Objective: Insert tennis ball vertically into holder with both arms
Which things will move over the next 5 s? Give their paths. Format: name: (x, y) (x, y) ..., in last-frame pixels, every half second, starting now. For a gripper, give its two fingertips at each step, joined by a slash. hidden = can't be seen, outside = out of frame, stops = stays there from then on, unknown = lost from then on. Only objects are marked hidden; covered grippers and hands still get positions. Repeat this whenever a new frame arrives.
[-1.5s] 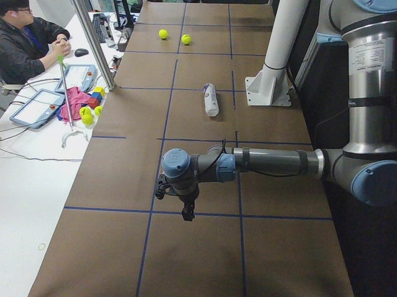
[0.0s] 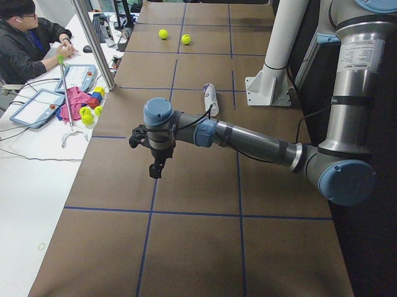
robot's left gripper: (158, 176)/(169, 158) (151, 130)/(167, 119) (164, 92)/(180, 86) (181, 81)/(195, 77) (192, 79)/(207, 78) (199, 85)/(213, 85) (202, 89)/(216, 89) (202, 90)/(216, 90) (202, 93)/(216, 92) (203, 95)/(216, 95) (204, 96)/(215, 96)

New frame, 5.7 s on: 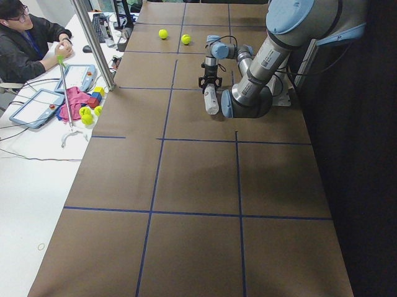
clear tennis ball can: (211, 99) (207, 82) (202, 66) (200, 58) (199, 56) (196, 57) (193, 61) (190, 67) (187, 73) stops
robot's left gripper: (204, 95)/(214, 95) (202, 82)/(212, 82) (197, 60)/(207, 61) (194, 45)/(204, 45) (194, 41)/(205, 41) (191, 44)/(202, 43) (185, 53)/(196, 52) (181, 62)/(192, 60) (180, 65)/(191, 63) (180, 67)/(191, 65) (180, 68)/(191, 66)

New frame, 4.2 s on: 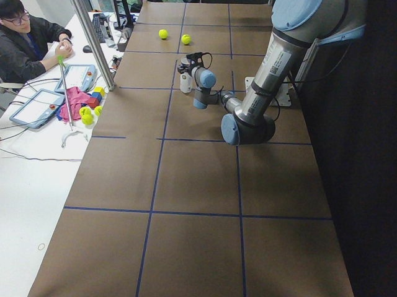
robot's right gripper: (203, 4)/outside (202, 4)/outside (202, 4)/outside (199, 4)/outside (190, 15)/(188, 11) (186, 30)/(184, 24) (187, 39)/(184, 33) (188, 44)/(185, 37) (187, 45)/(184, 40) (183, 43)/(181, 38) (182, 41)/(182, 37)

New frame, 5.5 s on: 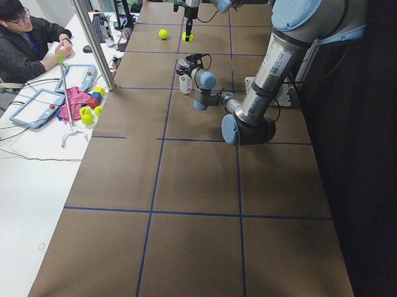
yellow tennis ball: (188, 37) (187, 42) (185, 48) (184, 58) (185, 80) (185, 88) stops
robot's right gripper: (187, 43)/(187, 39) (184, 51)/(186, 46) (182, 56)/(184, 51) (183, 57)/(185, 51) (183, 58)/(186, 51) (183, 57)/(184, 49) (176, 46)/(175, 38) (170, 38)/(167, 30) (164, 34)/(161, 27) stops

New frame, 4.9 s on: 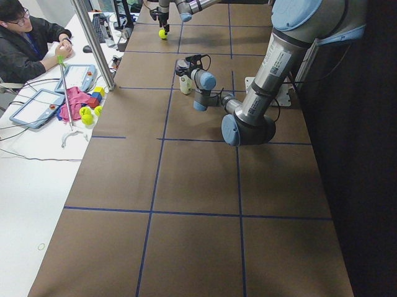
yellow tennis ball: (163, 34) (163, 34) (163, 34) (164, 34) (164, 34) (169, 38) (177, 44) (183, 50) (185, 59) (185, 71) (185, 79)
robot's right gripper: (166, 35)/(161, 28) (167, 37)/(162, 30) (166, 38)/(162, 33) (161, 36)/(158, 31) (162, 37)/(162, 32) (170, 42)/(171, 37) (178, 49)/(181, 45) (184, 55)/(187, 50) (187, 58)/(190, 52) (187, 58)/(191, 51) (183, 54)/(185, 47)

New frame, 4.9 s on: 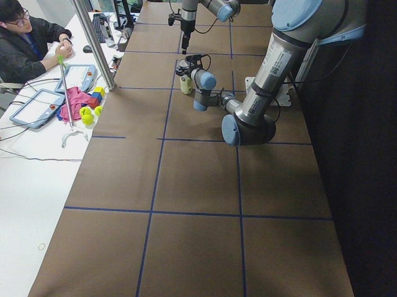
robot's left gripper: (178, 69)/(190, 66) (176, 68)/(189, 64) (173, 60)/(186, 56) (165, 56)/(178, 51) (150, 75)/(163, 70) (129, 104)/(144, 99) (108, 125)/(127, 125) (104, 160)/(124, 154) (127, 201)/(139, 184) (153, 222)/(158, 199) (165, 229)/(170, 206)
robot's right gripper: (185, 57)/(188, 49) (179, 47)/(180, 40) (178, 45)/(177, 37) (176, 38)/(174, 30) (177, 26)/(174, 19) (180, 17)/(176, 10) (185, 9)/(180, 4) (189, 5)/outside (196, 2)/outside (200, 1)/outside (200, 2)/outside

